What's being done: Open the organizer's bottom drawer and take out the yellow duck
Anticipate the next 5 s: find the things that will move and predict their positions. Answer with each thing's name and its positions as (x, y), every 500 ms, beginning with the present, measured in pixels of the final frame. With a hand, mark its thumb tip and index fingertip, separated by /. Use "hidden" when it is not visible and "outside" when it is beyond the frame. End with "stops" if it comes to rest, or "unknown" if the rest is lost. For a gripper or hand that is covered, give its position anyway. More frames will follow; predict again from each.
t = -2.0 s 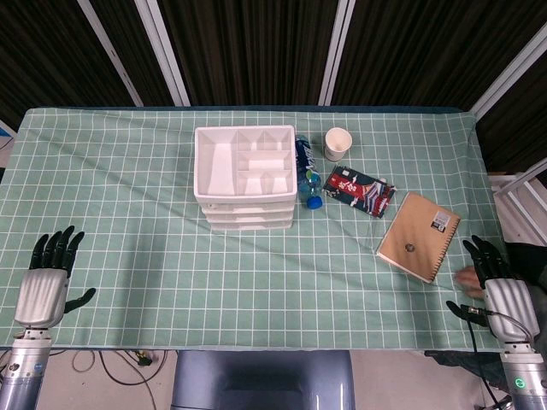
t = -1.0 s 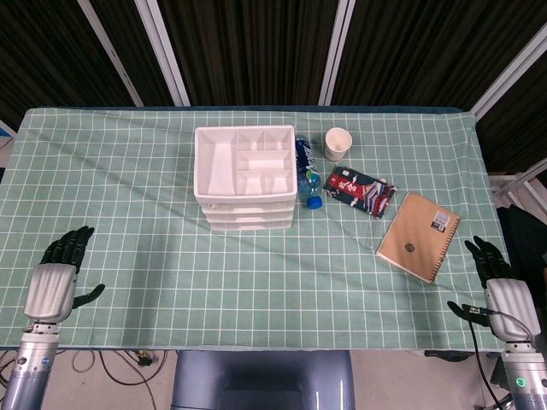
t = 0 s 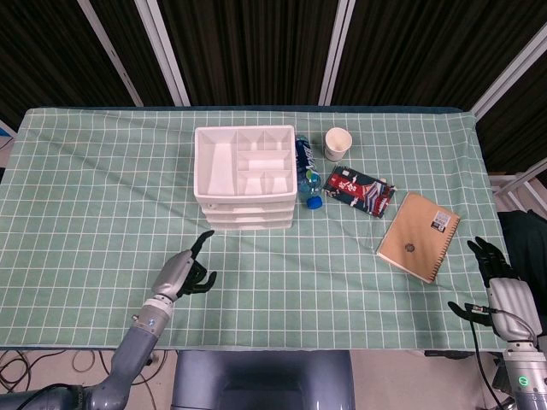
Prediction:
left robot hand: (215, 272)/(213, 231) (248, 265)/(243, 227) (263, 256)/(257, 220) (267, 251)/(260, 218) (270, 249)/(264, 218) (269, 253)/(268, 226) (265, 263)/(270, 240) (256, 269)/(263, 242) (249, 256)/(259, 228) (235, 249)/(244, 221) (225, 251)/(233, 228)

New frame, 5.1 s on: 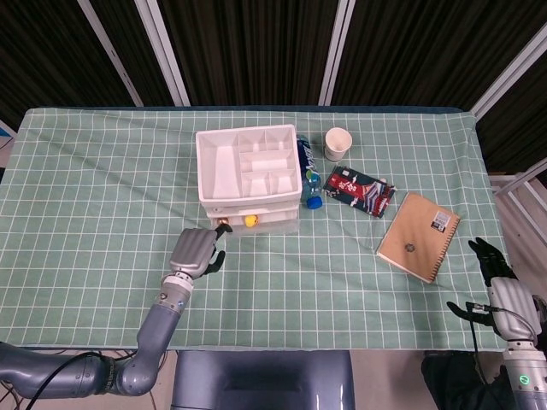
yellow duck: (250, 220) (251, 235) (249, 248) (248, 253) (248, 254) (248, 254) (248, 254) (248, 254) (248, 254) (251, 251) (233, 244)
clear bottom drawer: (254, 208) (254, 222) (253, 235) (252, 240) stops
small brass bell: (223, 220) (222, 233) (221, 245) (219, 251) hidden hidden hidden hidden hidden hidden hidden
yellow candy packet: hidden (274, 216) (274, 226) (273, 231) stops
left robot hand: (223, 252)/(231, 230) (222, 263)/(229, 247) (218, 276)/(227, 261) (217, 284)/(226, 262) (228, 279)/(239, 250) (238, 269)/(253, 239) (242, 260)/(263, 231) (244, 260)/(265, 234) (244, 259)/(257, 244) (246, 256)/(259, 240) (227, 250)/(243, 228)

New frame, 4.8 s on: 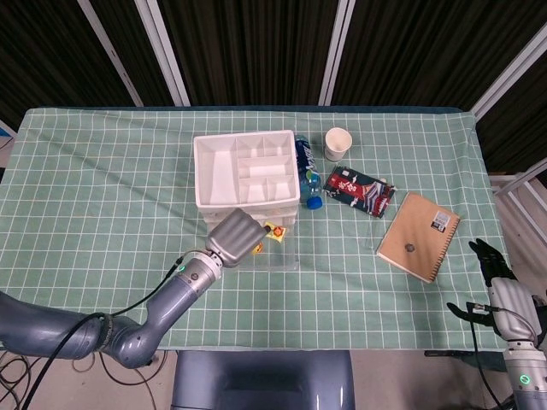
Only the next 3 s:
yellow duck: (255, 247) (200, 240) (157, 242) (164, 254) (165, 261) stops
left robot hand: (250, 252)/(268, 231) (193, 247)/(207, 223) (151, 249)/(162, 225) (158, 261)/(170, 238) (159, 269)/(170, 243) (149, 268)/(158, 228) (119, 272)/(118, 214)

